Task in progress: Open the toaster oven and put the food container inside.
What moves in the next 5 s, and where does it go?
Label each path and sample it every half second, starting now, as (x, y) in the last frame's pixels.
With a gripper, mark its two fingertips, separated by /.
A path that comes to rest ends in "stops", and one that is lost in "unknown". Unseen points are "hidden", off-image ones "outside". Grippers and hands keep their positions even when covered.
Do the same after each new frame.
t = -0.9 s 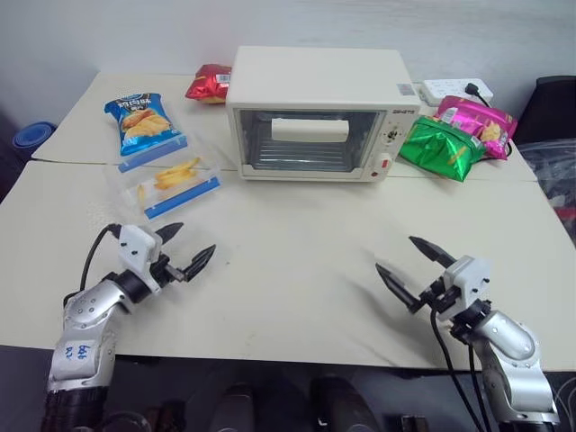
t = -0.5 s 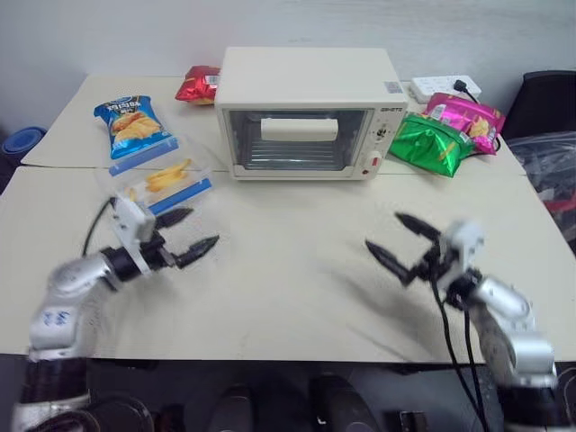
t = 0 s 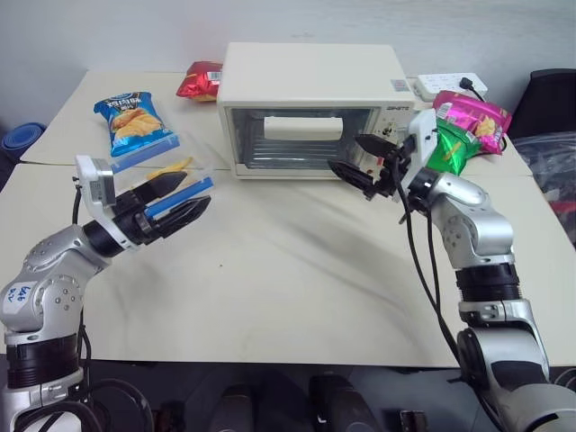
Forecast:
glass toaster oven door with white handle: (301, 138) (292, 137) (293, 141) (294, 160) (295, 178) (297, 201) (292, 206) (306, 208) (297, 206) (296, 205) (303, 206)
clear food container with blue clips: (157, 176) (148, 177) (149, 177) (150, 177) (152, 177) (158, 177) (151, 179) (170, 176) (157, 178) (143, 184) (194, 195)
left gripper: (187, 173)/(212, 197) (184, 182)/(212, 204) (188, 182)/(213, 205) (195, 166)/(215, 185) (225, 140)/(226, 144) (250, 196)/(251, 200) (95, 222)/(123, 225) (64, 196)/(100, 194) (119, 187)/(129, 190) (108, 194)/(113, 203) (146, 191)/(145, 198)
right gripper: (355, 137)/(328, 161) (324, 139)/(299, 167) (330, 147)/(306, 173) (326, 168)/(303, 198) (337, 188)/(314, 219) (391, 229)/(364, 261) (371, 207)/(344, 250) (347, 203)/(323, 251) (348, 199)/(322, 246) (351, 198)/(324, 242) (359, 212)/(334, 253)

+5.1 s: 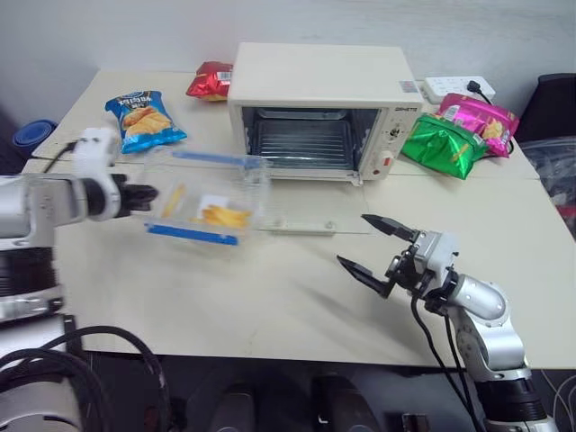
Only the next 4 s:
glass toaster oven door with white handle: (305, 206) (300, 205) (300, 205) (300, 205) (298, 204) (298, 205) (296, 203) (294, 179) (306, 137)
clear food container with blue clips: (207, 197) (288, 186) (304, 181) (302, 168) (301, 147) (298, 143) (293, 142) (289, 139) (301, 139)
left gripper: (157, 190)/(155, 196) (239, 172)/(238, 187) (263, 147)/(262, 153) (273, 171)/(273, 176) (281, 178)/(282, 182) (230, 192)/(234, 209) (188, 200)/(192, 235) (163, 198)/(176, 234) (155, 243)/(171, 280)
right gripper: (361, 215)/(337, 256) (368, 218)/(340, 256) (366, 215)/(339, 248) (351, 201)/(339, 217) (334, 181)/(335, 185) (359, 198)/(360, 201) (363, 218)/(363, 220) (344, 203)/(343, 210) (370, 231)/(365, 254)

